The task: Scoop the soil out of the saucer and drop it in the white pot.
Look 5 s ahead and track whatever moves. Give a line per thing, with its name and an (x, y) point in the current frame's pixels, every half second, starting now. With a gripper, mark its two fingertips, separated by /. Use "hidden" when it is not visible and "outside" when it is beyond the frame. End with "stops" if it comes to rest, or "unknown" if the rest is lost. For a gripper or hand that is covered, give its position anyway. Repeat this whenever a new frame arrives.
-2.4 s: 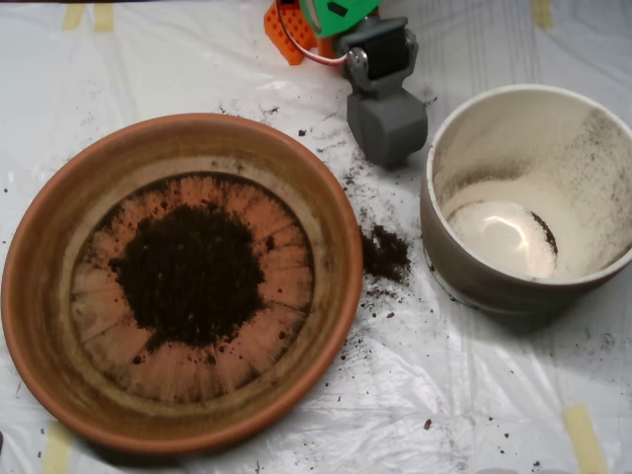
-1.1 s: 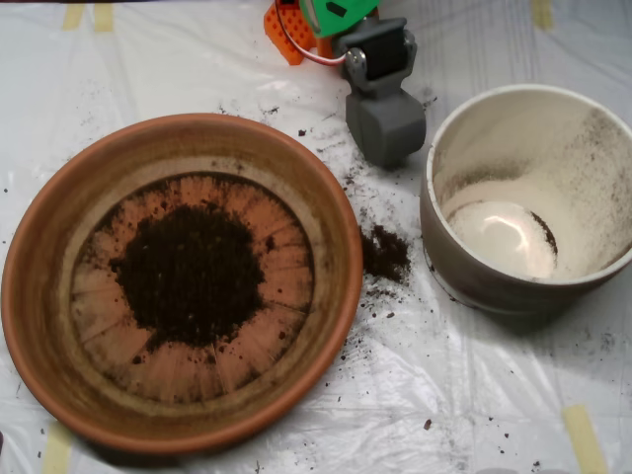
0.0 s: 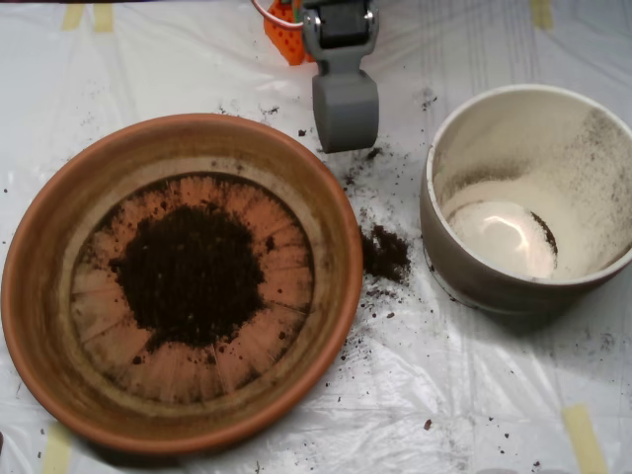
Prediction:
gripper: (349, 146)/(349, 146) (264, 150)/(245, 153) (232, 164)/(190, 178) (187, 199)/(122, 236) (185, 226)/(118, 287) (173, 250)/(129, 292) (142, 261)/(138, 264) (142, 237)/(140, 238) (227, 208)/(226, 209) (345, 183)/(346, 183) (521, 147)/(525, 147)

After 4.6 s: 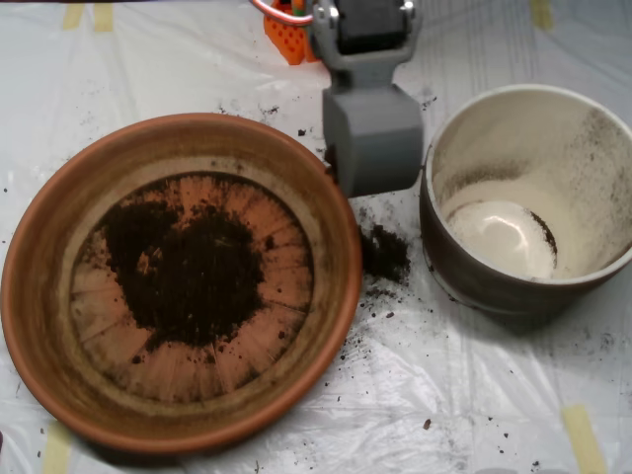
gripper: (372, 184)/(373, 184) (532, 147)/(536, 147) (533, 150)/(604, 168) (528, 155)/(600, 188) (480, 133)/(542, 138) (301, 179)/(289, 193) (222, 208)/(182, 243) (210, 223)/(158, 277) (184, 245)/(126, 304) (186, 264)/(141, 334) (170, 283)/(154, 311)

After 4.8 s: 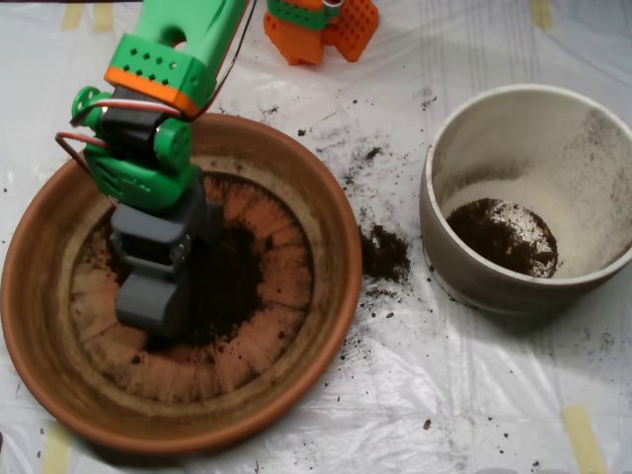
gripper: (182, 276)/(154, 326) (166, 286)/(156, 302) (163, 281)/(162, 281) (184, 256)/(184, 256) (258, 214)/(258, 215) (370, 168)/(370, 167) (536, 152)/(537, 152) (553, 128)/(568, 129) (544, 147)/outside (532, 156)/outside (531, 113)/outside

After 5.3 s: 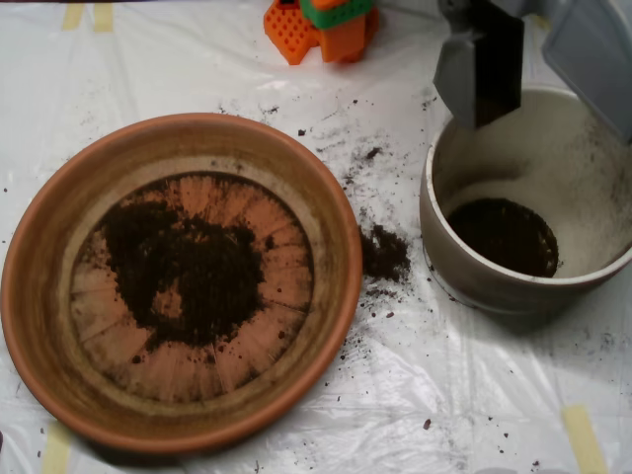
gripper: (523, 114)/outside (340, 153)/(341, 166) (248, 203)/(206, 249) (238, 220)/(193, 287) (227, 255)/(185, 334) (223, 267)/(193, 343) (192, 285)/(174, 320) (191, 290)/(177, 318) (195, 286)/(194, 287) (172, 282)/(171, 282) (251, 231)/(251, 232)

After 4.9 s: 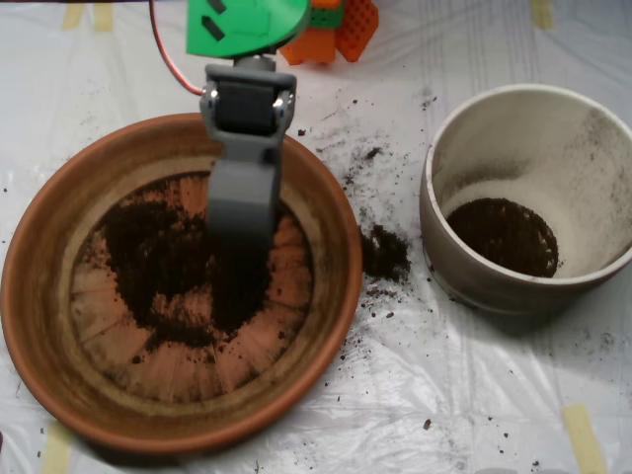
gripper: (235, 240)/(234, 241) (354, 175)/(355, 174) (534, 135)/(536, 135) (550, 114)/outside (542, 123)/outside (481, 127)/(571, 139) (363, 147)/(377, 157) (261, 202)/(239, 248) (266, 230)/(242, 303) (244, 261)/(216, 341) (236, 287)/(226, 316)

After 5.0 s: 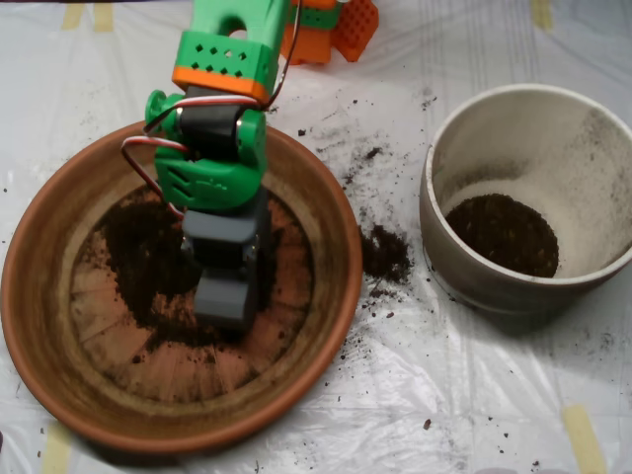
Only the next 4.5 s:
gripper: (236, 287)/(226, 316) (221, 296)/(221, 298) (178, 282)/(178, 283) (281, 217)/(281, 217) (421, 154)/(422, 154) (524, 121)/(526, 121) (521, 154)/(541, 160) (519, 161)/(603, 189) (432, 159)/(463, 180) (230, 200)/(191, 232)

